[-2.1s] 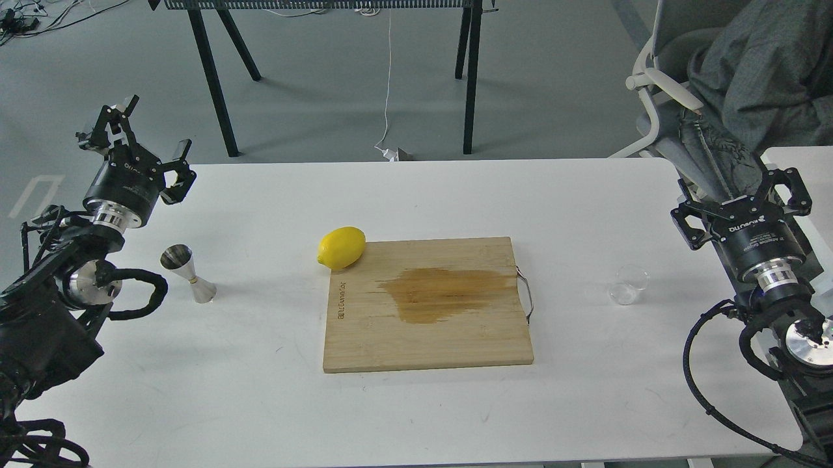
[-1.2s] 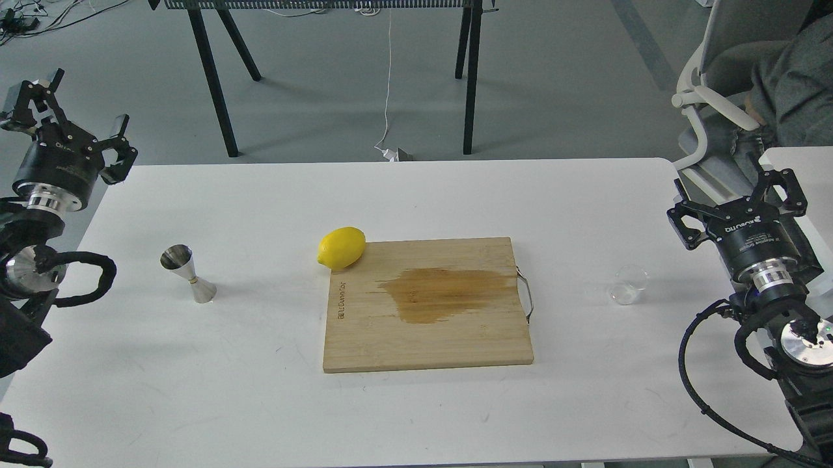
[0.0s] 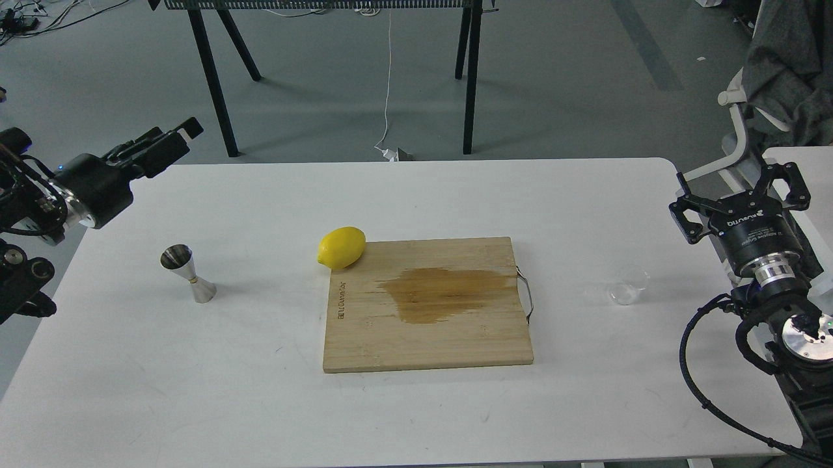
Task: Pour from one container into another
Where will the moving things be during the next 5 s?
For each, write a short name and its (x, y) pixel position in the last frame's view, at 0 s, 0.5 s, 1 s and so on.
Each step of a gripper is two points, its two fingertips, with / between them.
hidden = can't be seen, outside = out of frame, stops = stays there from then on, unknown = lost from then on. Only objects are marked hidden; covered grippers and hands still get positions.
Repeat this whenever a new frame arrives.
steel jigger: (190, 273) (190, 273) (190, 273) (190, 273) (190, 273) (190, 273) (192, 273) (196, 272) (202, 272) stops
robot's left gripper: (200, 120)/(167, 129) (183, 178)/(144, 180) (180, 222)/(138, 222) (197, 258)/(157, 258) (201, 269)/(161, 270) (199, 275)/(158, 276) (217, 272)/(177, 274) (234, 269)/(194, 271) (240, 263)/(202, 265) (246, 260)/(209, 262) (244, 267)/(215, 269)

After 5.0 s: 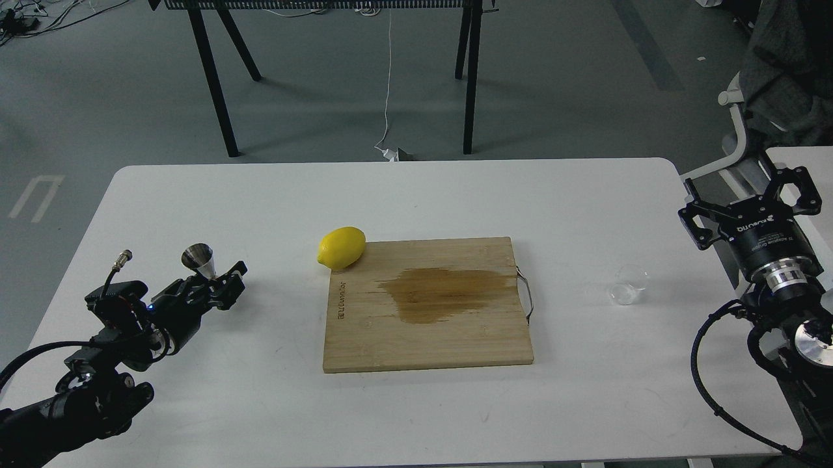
steel jigger: (208, 272) (210, 271) (212, 267) (212, 237) (216, 133) (365, 103) (436, 193) (425, 240) (423, 253) (424, 260) (428, 269)
robot's left gripper: (244, 267)/(215, 269) (239, 265)/(220, 266) (234, 265)/(224, 265) (232, 245)/(223, 245) (233, 142)/(223, 142) (382, 100)/(372, 98) (460, 194)/(451, 189) (447, 242)/(439, 237) (442, 256)/(434, 250) (446, 262)/(438, 256) (451, 273)/(439, 264)

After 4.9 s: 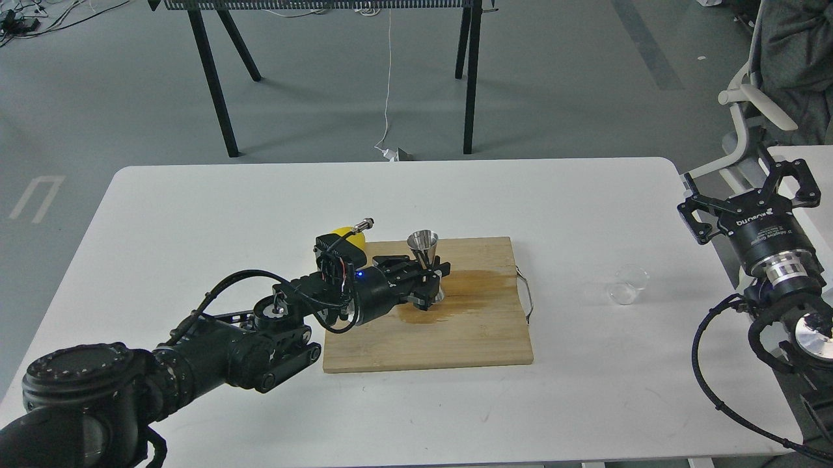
steel jigger: (427, 266) (431, 274) (436, 279) stops
robot's left gripper: (449, 270)/(439, 263) (453, 275)/(438, 265) (459, 280)/(430, 260) (462, 287)/(431, 266) (465, 298)/(434, 276) (465, 298)/(434, 276) (450, 297)/(419, 276) (432, 297)/(401, 278) (398, 288)/(368, 269) (340, 233)/(312, 229) (292, 150)/(286, 181)

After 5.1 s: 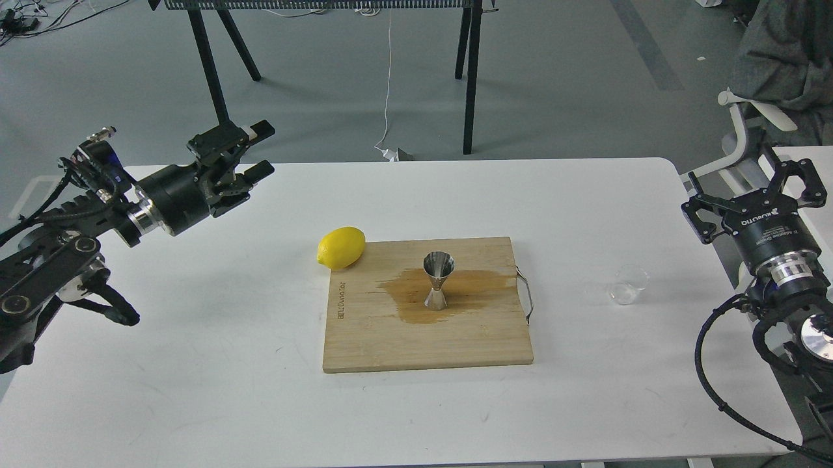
robot's left gripper: (271, 131)/(271, 166) (227, 113)/(236, 154) (225, 124)/(233, 164) (225, 130)/(234, 171) (225, 134)/(233, 175) (227, 138)/(235, 178) (227, 142)/(235, 182) (224, 146)/(231, 186) stops
robot's right gripper: (766, 146)/(697, 172) (802, 132)/(726, 150) (823, 186)/(746, 193) (817, 216)/(744, 220) (776, 247)/(711, 248) (745, 271)/(685, 271) (707, 269)/(651, 276) (689, 274)/(635, 284) (673, 280)/(621, 289) (662, 286)/(612, 296) (661, 284)/(610, 294)

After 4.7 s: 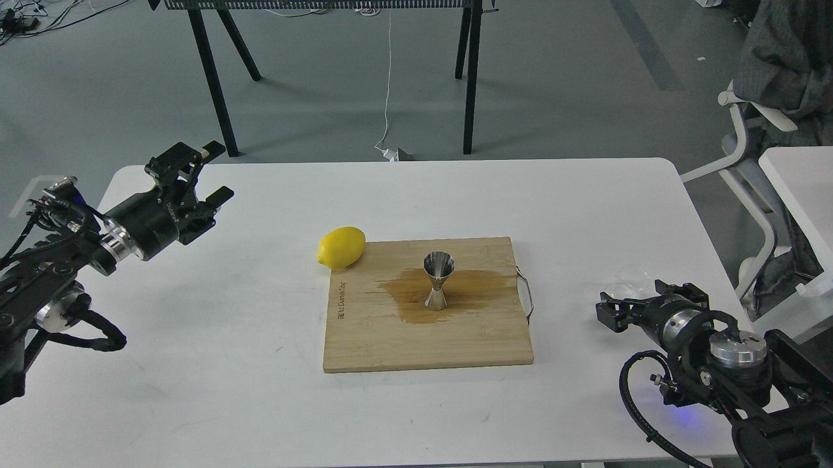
small clear glass cup: (629, 287) (629, 287) (629, 287) (631, 286) (631, 285) (630, 285) (628, 284) (626, 283) (622, 282) (590, 247) (549, 217)
robot's right gripper: (658, 284)/(607, 294) (662, 285)/(612, 295) (660, 287)/(610, 296) (664, 279)/(614, 287) (657, 279)/(615, 287) (648, 278)/(613, 285) (644, 276)/(614, 283) (640, 274)/(614, 280) (634, 276)/(610, 282) (618, 251)/(595, 260) (557, 200)/(536, 219)

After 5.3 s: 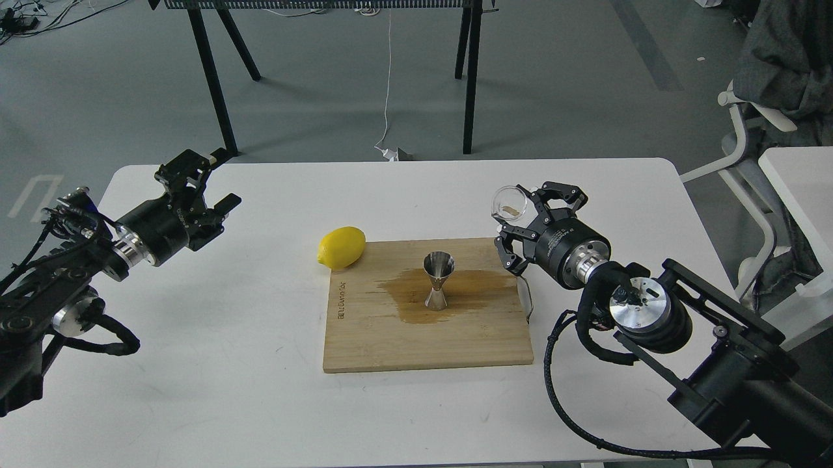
small clear glass cup: (513, 207) (481, 213) (456, 221) (453, 225) (454, 228) (448, 231) (444, 236) (440, 239) (442, 240) (442, 234) (435, 237)
robot's right gripper: (522, 190)/(503, 211) (482, 194)/(467, 218) (456, 194)/(447, 221) (462, 199)/(458, 226) (451, 202)/(451, 228) (444, 204)/(449, 228) (439, 211)/(448, 232) (432, 214)/(444, 233) (432, 219)/(446, 237) (432, 221)/(448, 238) (422, 225)/(440, 240)

